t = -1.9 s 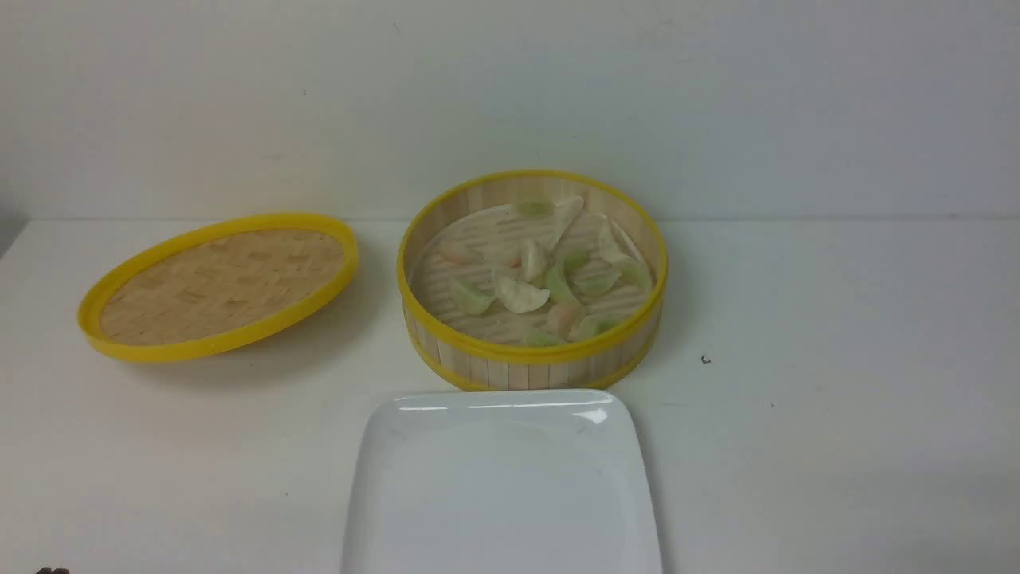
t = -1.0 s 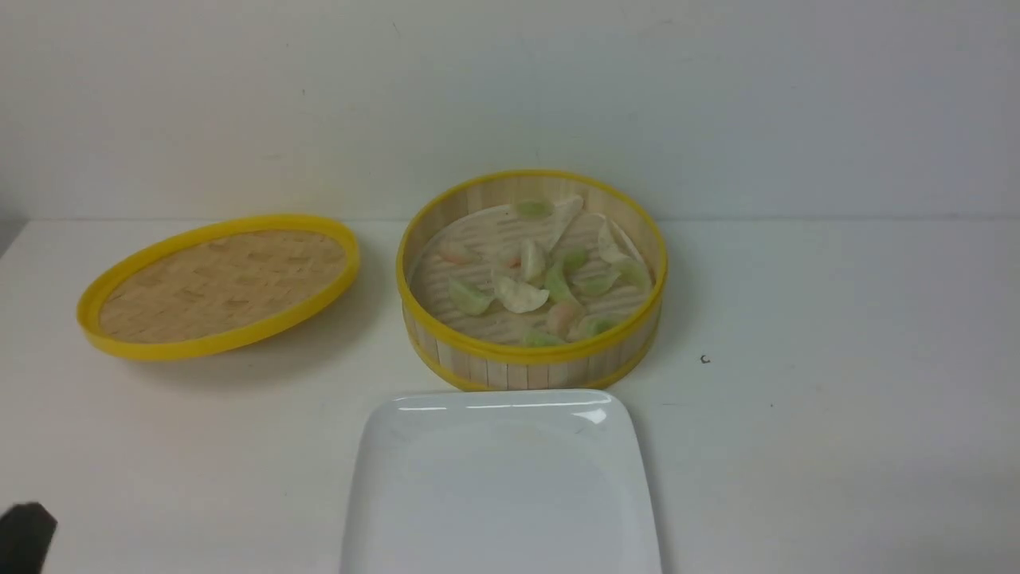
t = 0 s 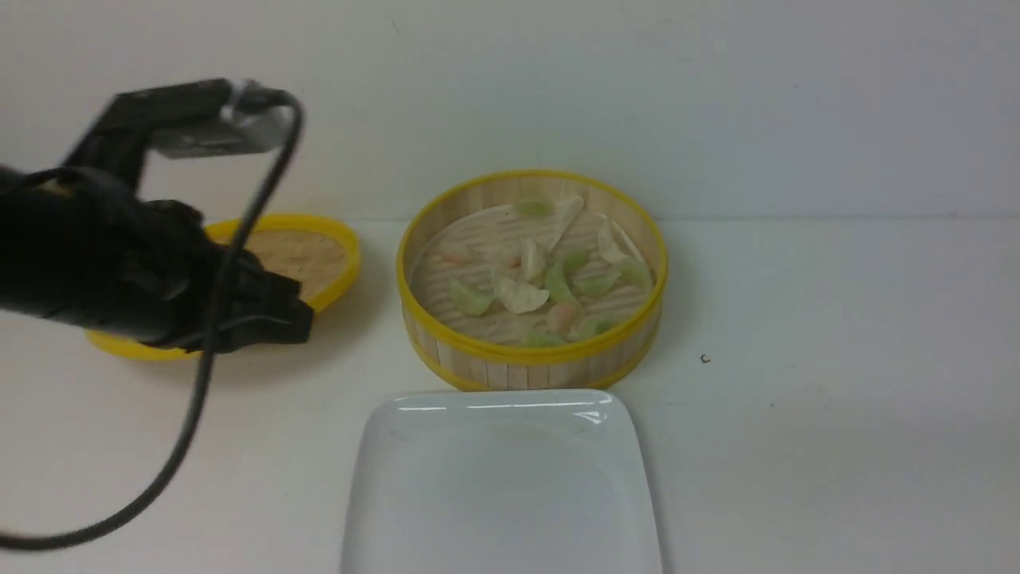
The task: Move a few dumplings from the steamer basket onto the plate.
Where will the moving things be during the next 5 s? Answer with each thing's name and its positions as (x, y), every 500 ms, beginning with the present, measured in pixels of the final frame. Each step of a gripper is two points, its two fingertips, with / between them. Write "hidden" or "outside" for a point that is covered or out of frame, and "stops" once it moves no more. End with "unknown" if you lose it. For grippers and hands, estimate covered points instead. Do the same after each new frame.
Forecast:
white dumpling: (520, 293) (525, 293) (530, 292) (535, 292) (472, 398) (437, 523) (408, 521) (395, 519) stops
robot's left gripper: (302, 324)/(302, 324) (458, 251)/(463, 254) (493, 259)/(529, 273) (516, 267)/(528, 272) (478, 183)/(493, 189) (416, 484)/(431, 491) (409, 423)/(443, 436) (304, 357)/(304, 357) (195, 343)/(195, 343) stops
robot's right gripper: outside outside outside outside outside outside (854, 294)/(854, 294) (645, 256)/(656, 250) (546, 326)/(576, 300) (550, 319)/(575, 304) (535, 268)/(562, 255)

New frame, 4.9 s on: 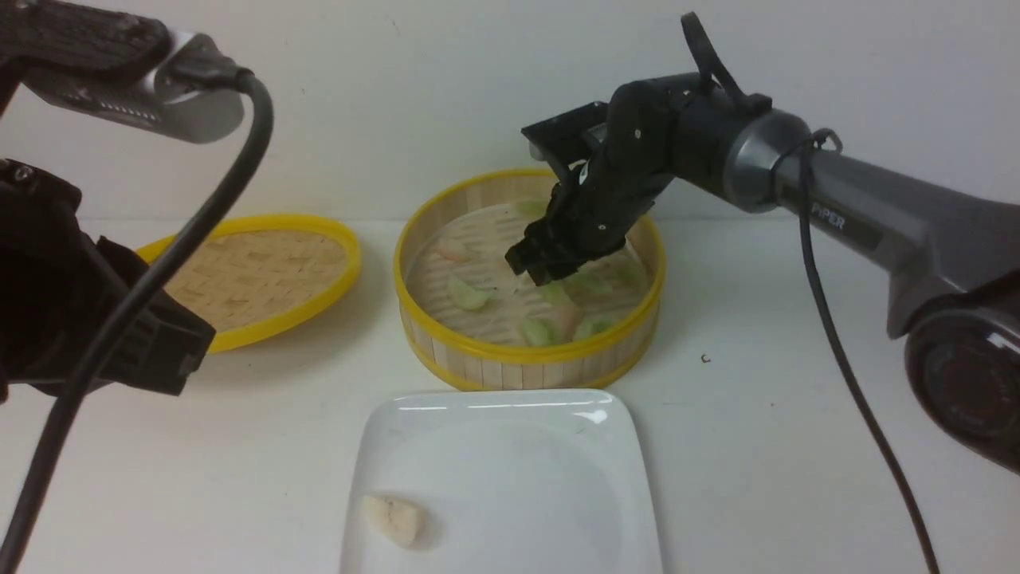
green dumpling: (555, 290) (558, 292) (565, 271) (556, 311) (495, 537) (489, 553) (486, 563) stops
robot's left gripper: (192, 342)/(192, 342) (176, 336)/(176, 336) (176, 336)/(176, 336) (175, 336)/(175, 336) (175, 336)/(175, 336) (176, 336)/(176, 336) (223, 291)/(223, 291) (135, 303)/(135, 303) (100, 509)/(100, 509) (98, 519)/(98, 519) outside
robot's right gripper: (537, 274)/(564, 262) (537, 297)/(562, 284) (564, 273)/(583, 263) (514, 368)/(536, 355) (473, 513)/(515, 480) (676, 189)/(676, 189) outside outside stops

